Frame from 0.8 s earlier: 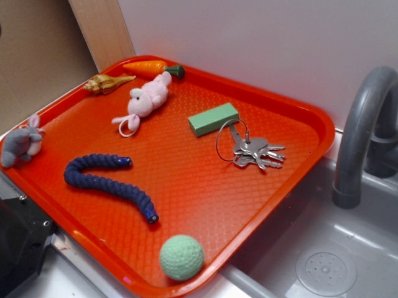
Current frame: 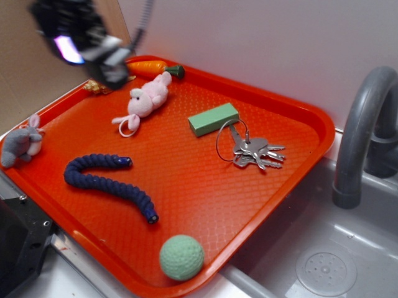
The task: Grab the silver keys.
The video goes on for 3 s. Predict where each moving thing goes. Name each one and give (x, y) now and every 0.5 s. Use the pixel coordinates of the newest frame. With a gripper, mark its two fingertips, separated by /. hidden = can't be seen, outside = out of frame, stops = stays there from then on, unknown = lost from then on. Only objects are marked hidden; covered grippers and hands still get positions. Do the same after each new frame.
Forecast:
silver keys on a wire ring: (254, 150) (254, 150) (254, 150) (254, 150) (253, 150) (210, 145) (183, 142)
robot's right gripper: (81, 61)/(111, 78) (191, 95)/(233, 116) (214, 103)/(254, 126) (216, 114)/(252, 134) (217, 144)/(232, 153) (201, 141)/(211, 147) (131, 47)/(140, 51)

